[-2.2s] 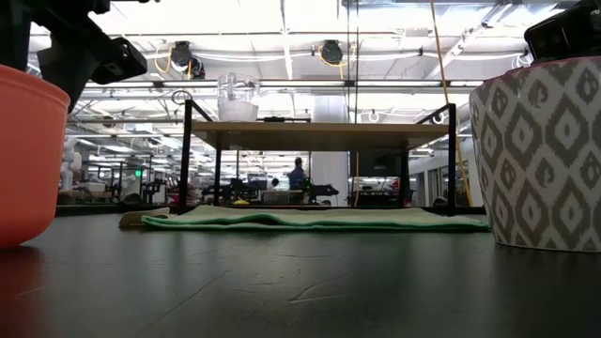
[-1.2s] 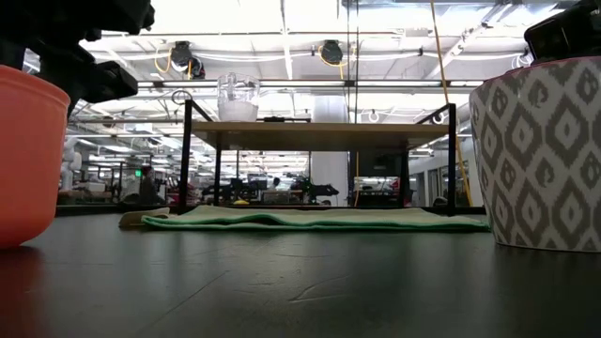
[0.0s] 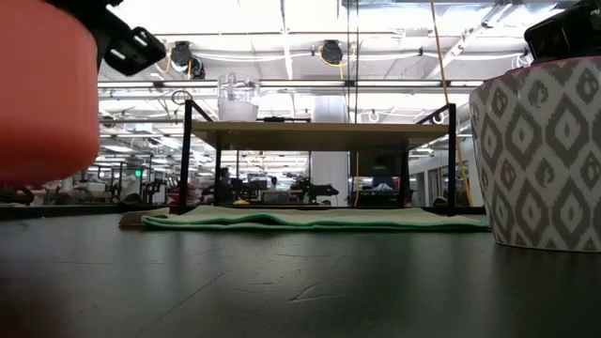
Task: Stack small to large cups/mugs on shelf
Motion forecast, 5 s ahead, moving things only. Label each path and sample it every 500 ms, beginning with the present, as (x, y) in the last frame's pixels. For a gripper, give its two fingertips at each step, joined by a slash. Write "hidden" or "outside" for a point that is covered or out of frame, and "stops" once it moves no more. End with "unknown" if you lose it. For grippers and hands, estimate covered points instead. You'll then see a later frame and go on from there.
orange mug: (34, 90) (58, 45) (73, 29) (84, 21) (84, 23) (80, 25) (72, 34) (86, 23) (156, 3) (230, 2) (273, 14)
left gripper: (54, 86)/(45, 83) (71, 36)/(62, 32) outside outside outside outside outside outside (126, 4)/(120, 0) outside (276, 13)/(280, 9)

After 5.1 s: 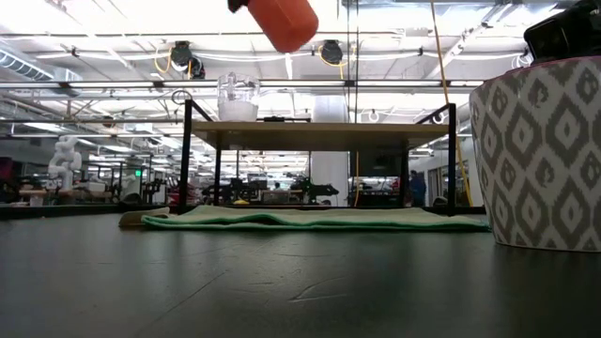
orange mug: (282, 17) (297, 38) (300, 66) (298, 76) (298, 87) (294, 89) (289, 91) (289, 93) stops
left gripper: (276, 13)/(280, 9) (287, 33)/(291, 29) (288, 61)/(292, 58) (286, 72)/(289, 69) (285, 83)/(289, 80) (281, 85)/(285, 82) (278, 87)/(282, 84) (279, 89)/(283, 86) (280, 89)/(284, 86) stops

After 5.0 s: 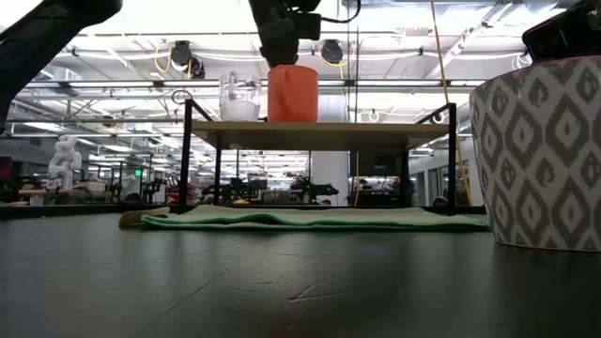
left gripper: (282, 89)/(286, 83) (276, 59)/(281, 56) (257, 30)/(263, 33) (236, 24)/(243, 27) (212, 27)/(219, 28) (187, 29)/(196, 28) (167, 30)/(176, 27) (155, 32)/(166, 27) (149, 39)/(159, 33) (150, 51)/(161, 45) (152, 67)/(163, 61)

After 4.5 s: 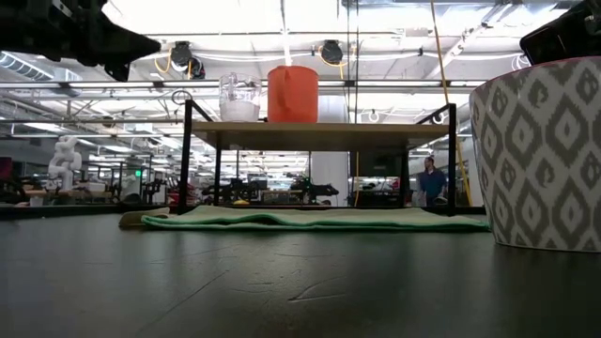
left gripper: (150, 51)/(161, 45) (152, 67)/(163, 61) (150, 84)/(161, 79) (150, 86)/(161, 82) (150, 88)/(161, 84) (150, 88)/(161, 84) (150, 88)/(161, 84) (150, 90)/(160, 86) (149, 95)/(159, 91) stops
right gripper: (535, 71)/(554, 68) (535, 71)/(554, 68) (535, 71)/(554, 68) (535, 71)/(554, 68) (532, 67)/(551, 63) (525, 57)/(544, 51) (509, 48)/(535, 40) (485, 58)/(528, 44) (494, 86)/(539, 65) (498, 116)/(546, 97) (499, 130)/(543, 117)

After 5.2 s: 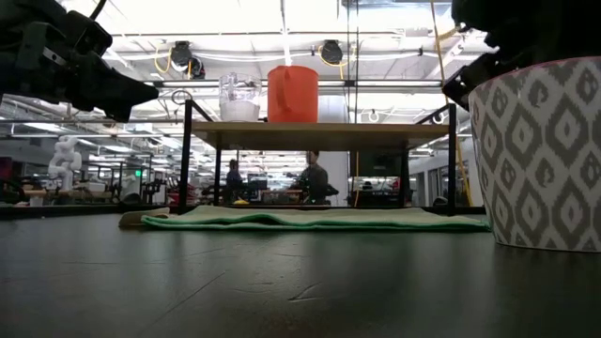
white mug with grey diamond pattern: (552, 155) (556, 153) (509, 103) (431, 70) (405, 38) (429, 39) (445, 66) (452, 84) (443, 68) (419, 41) (392, 39)
right gripper: (500, 131)/(539, 120) (515, 133)/(524, 130) (483, 89)/(493, 85) (428, 61)/(434, 57) (413, 30)/(418, 27) (438, 30)/(444, 27) (458, 55)/(463, 51) (467, 73)/(472, 69) (457, 60)/(461, 56) (433, 33)/(437, 30) (406, 29)/(410, 26)

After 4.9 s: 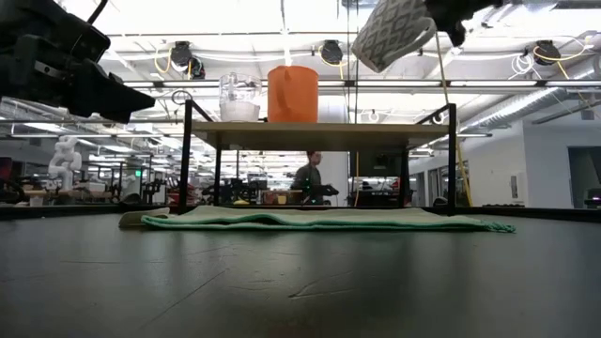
white mug with grey diamond pattern: (394, 31) (382, 73) (382, 77) (385, 80) (386, 85) (387, 89) (388, 93) stops
right gripper: (409, 21)/(413, 17) (394, 64)/(398, 61) (393, 69)/(397, 66) (396, 71)/(400, 69) (397, 76)/(401, 73) (397, 80)/(401, 77) (397, 84)/(401, 81) (397, 87)/(401, 84) (396, 89)/(402, 84) (391, 71)/(394, 66) (443, 23)/(438, 25)

